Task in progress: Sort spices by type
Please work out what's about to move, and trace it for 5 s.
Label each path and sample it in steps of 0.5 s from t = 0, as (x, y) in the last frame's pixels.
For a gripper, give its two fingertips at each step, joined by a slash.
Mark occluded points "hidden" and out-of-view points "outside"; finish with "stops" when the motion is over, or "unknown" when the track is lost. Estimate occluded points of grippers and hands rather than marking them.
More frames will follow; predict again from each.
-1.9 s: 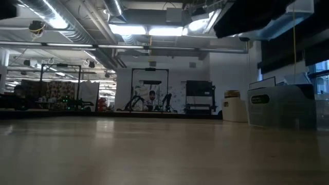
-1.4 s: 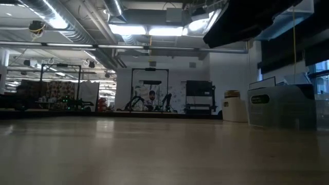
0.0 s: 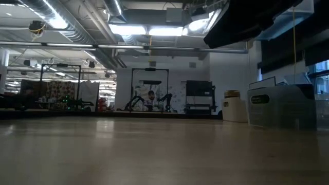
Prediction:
glass saffron jar with cork lid: hidden hidden hidden (113, 114) (115, 115) (115, 115) (115, 115) (115, 115) (115, 115) (115, 114) (152, 92)
robot's left gripper: outside outside (100, 83)/(85, 78) (116, 100)/(100, 96) (113, 60)/(93, 45) (58, 41)/(29, 29) (52, 91)/(24, 83) (53, 91)/(25, 82) (54, 91)/(29, 83) (56, 90)/(32, 82) (56, 90)/(33, 81)
robot's right gripper: (204, 43)/(209, 48) (208, 46)/(210, 51) (213, 51)/(214, 56) (214, 51)/(214, 57) (212, 49)/(213, 55) (198, 31)/(202, 43) outside/(149, 21) (102, 17)/(118, 42) (96, 81)/(119, 90) (105, 99)/(117, 100) (123, 83)/(130, 86)

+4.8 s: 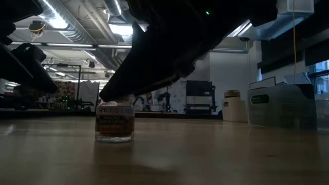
glass saffron jar with cork lid: (115, 114) (207, 59) (280, 15) hidden hidden hidden hidden hidden hidden hidden hidden
robot's left gripper: (56, 90)/(32, 81) (59, 90)/(38, 81) (72, 89)/(59, 80) (89, 85)/(81, 75) (97, 80)/(92, 70) (97, 80)/(92, 70) (97, 80)/(92, 70) (97, 82)/(91, 72) (103, 46)/(96, 35) (113, 54)/(111, 53) (117, 58)/(117, 58)
robot's right gripper: (106, 99)/(116, 100) (179, 36)/(178, 46) outside/(279, 8) outside outside outside outside outside (292, 32)/(279, 43) (215, 58)/(214, 59) (222, 56)/(221, 57)

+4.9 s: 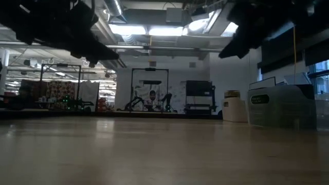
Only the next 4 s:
robot's left gripper: (118, 58)/(118, 58) (107, 62)/(107, 62) (105, 58)/(105, 58) (104, 54)/(104, 54) (92, 57)/(92, 57) (87, 49)/(87, 49) stops
robot's right gripper: (219, 57)/(219, 58) (236, 61)/(236, 62) (250, 59)/(250, 59) (254, 60)/(254, 60) (254, 61)/(254, 61) (254, 61)/(254, 62) (254, 58)/(254, 59) stops

